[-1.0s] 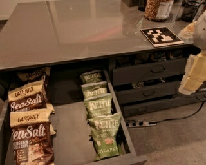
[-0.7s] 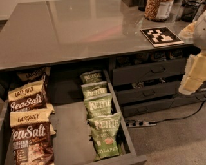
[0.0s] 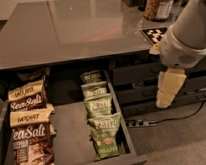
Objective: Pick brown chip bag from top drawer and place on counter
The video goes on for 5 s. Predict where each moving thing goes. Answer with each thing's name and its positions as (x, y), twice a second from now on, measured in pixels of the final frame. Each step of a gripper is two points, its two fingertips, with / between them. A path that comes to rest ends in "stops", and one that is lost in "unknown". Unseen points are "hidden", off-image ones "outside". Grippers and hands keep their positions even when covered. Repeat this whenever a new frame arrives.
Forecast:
robot gripper: (162, 106)/(150, 52) (150, 114)/(136, 62) (135, 122)/(123, 69) (117, 133)/(106, 79) (104, 141)/(93, 86) (86, 151)/(77, 97) (68, 161)/(59, 107) (54, 164)/(45, 112) (35, 164)/(30, 115) (28, 164)/(26, 113) (34, 161)/(35, 111)

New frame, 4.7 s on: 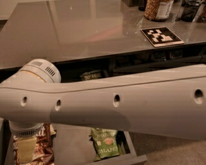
robot gripper: (26, 163)/(24, 112) (38, 160)/(41, 111) (42, 156)/(48, 109) (41, 153)/(51, 108) (39, 152)/(51, 108) (35, 145)/(50, 107) (33, 141)/(48, 109) (32, 139)/(47, 112) (32, 137)/(45, 114) (34, 132)/(40, 122) (36, 127)/(39, 122)

